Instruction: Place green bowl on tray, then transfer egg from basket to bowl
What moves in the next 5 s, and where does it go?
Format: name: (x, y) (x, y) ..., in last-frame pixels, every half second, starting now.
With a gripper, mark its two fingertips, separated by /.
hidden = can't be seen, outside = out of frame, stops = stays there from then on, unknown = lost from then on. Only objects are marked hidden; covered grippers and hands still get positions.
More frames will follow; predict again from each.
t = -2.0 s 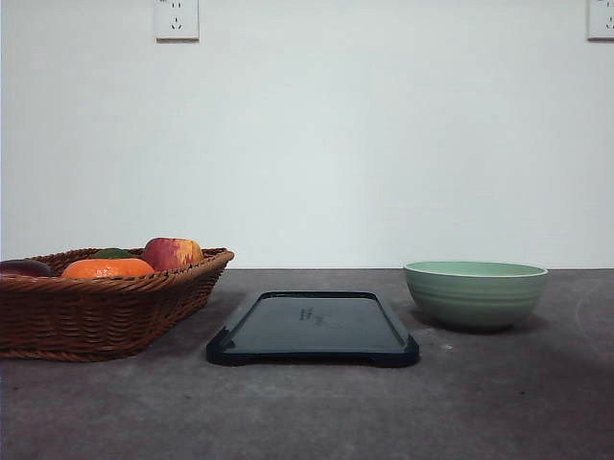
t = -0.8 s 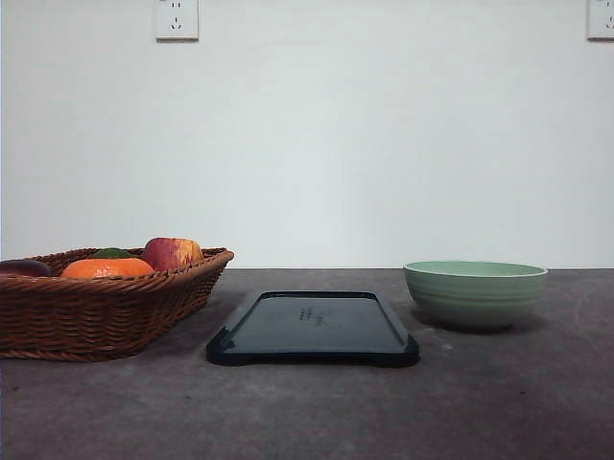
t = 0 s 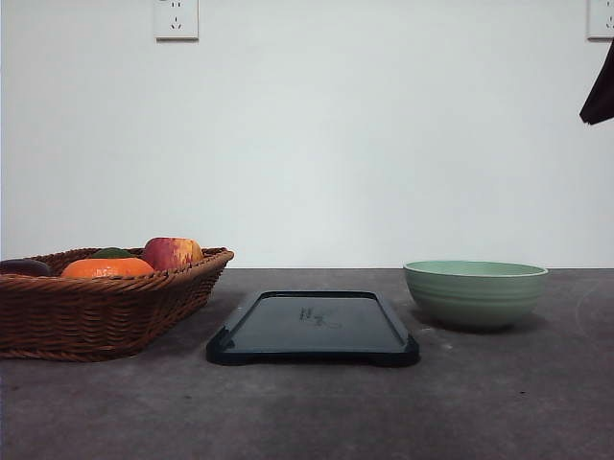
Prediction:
green bowl: (476, 294) (476, 294) (476, 294) (476, 294) (476, 294) (483, 289) (417, 210) (334, 192) (322, 263) (305, 283) (301, 287)
robot's left gripper: outside (14, 91)/(49, 74) (16, 90)/(50, 72) (17, 88)/(52, 70) (18, 87)/(52, 69) (18, 87)/(52, 69) (18, 87)/(52, 69) (18, 87)/(52, 70) (17, 88)/(51, 70) stops
robot's right gripper: (578, 119)/(579, 120) (556, 133)/(598, 150) (558, 128)/(602, 143) (514, 174)/(554, 183) (505, 257)/(543, 265) (535, 292)/(535, 292) (484, 206)/(484, 206) (379, 197)/(379, 197) (371, 269)/(371, 269) (353, 282)/(355, 282) (354, 272)/(369, 276)

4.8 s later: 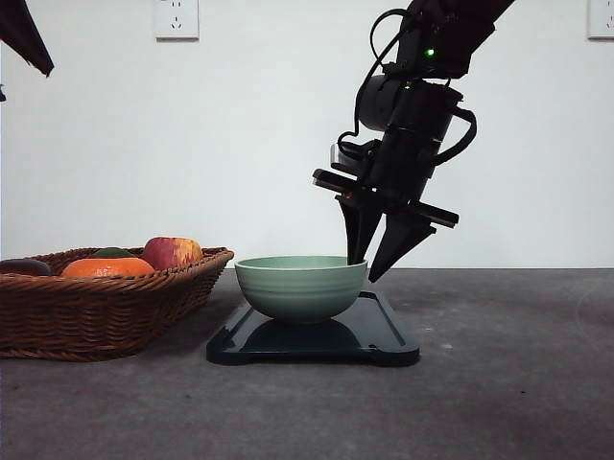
robot's left gripper: (15, 91)/(49, 73) (13, 92)/(48, 74) (5, 100)/(41, 82) outside/(34, 85) (67, 138)/(102, 126) (94, 244)/(136, 238) (102, 288)/(143, 284) (105, 297)/(145, 293) (111, 300)/(137, 297) (109, 304)/(128, 302) (108, 247)/(126, 244)
robot's right gripper: (348, 281)/(362, 285) (369, 175)/(383, 179) (440, 153)/(454, 156) (509, 164)/(525, 168) (504, 158)/(520, 162) (501, 154)/(517, 158) stops

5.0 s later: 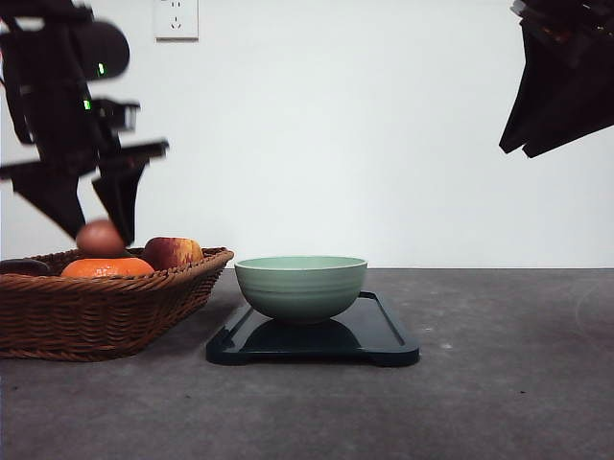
brown egg: (101, 241) (174, 133) (242, 130) (285, 202) (297, 254) hidden hidden hidden hidden hidden hidden
robot's left gripper: (107, 259)/(126, 256) (169, 127)/(183, 119) (252, 125)/(266, 116) (299, 200)/(314, 195) (304, 268)/(319, 266) (303, 295)/(318, 294) (299, 296)/(325, 294) (302, 232)/(328, 227) (268, 123)/(295, 112) (114, 107)/(144, 94) (21, 122)/(54, 110)
robot's right gripper: (499, 151)/(514, 155) (498, 151)/(514, 155) (497, 149)/(513, 153) (499, 151)/(515, 155) (504, 158)/(520, 162) (505, 159)/(521, 163) (505, 159)/(521, 163) (508, 163)/(525, 167) (508, 163)/(525, 167) (508, 163)/(525, 167) (520, 178)/(537, 182)

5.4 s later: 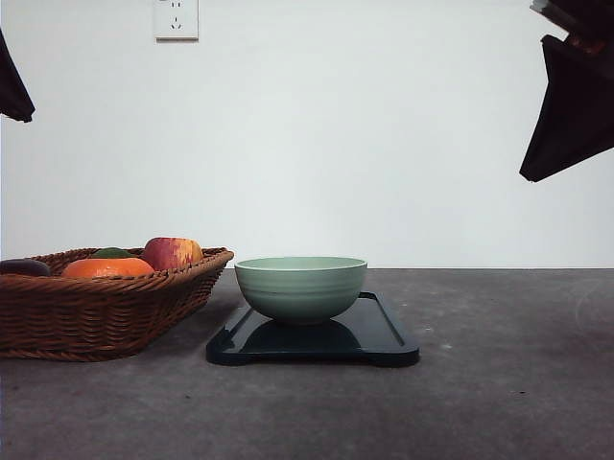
robot's left gripper: (38, 115)/(38, 115) (22, 102)/(22, 102) outside outside stops
robot's right gripper: (520, 180)/(521, 180) (520, 180)/(521, 180) (520, 180)/(521, 180) (519, 180)/(521, 180) (519, 180)/(521, 180) (542, 158)/(543, 158) outside outside stops

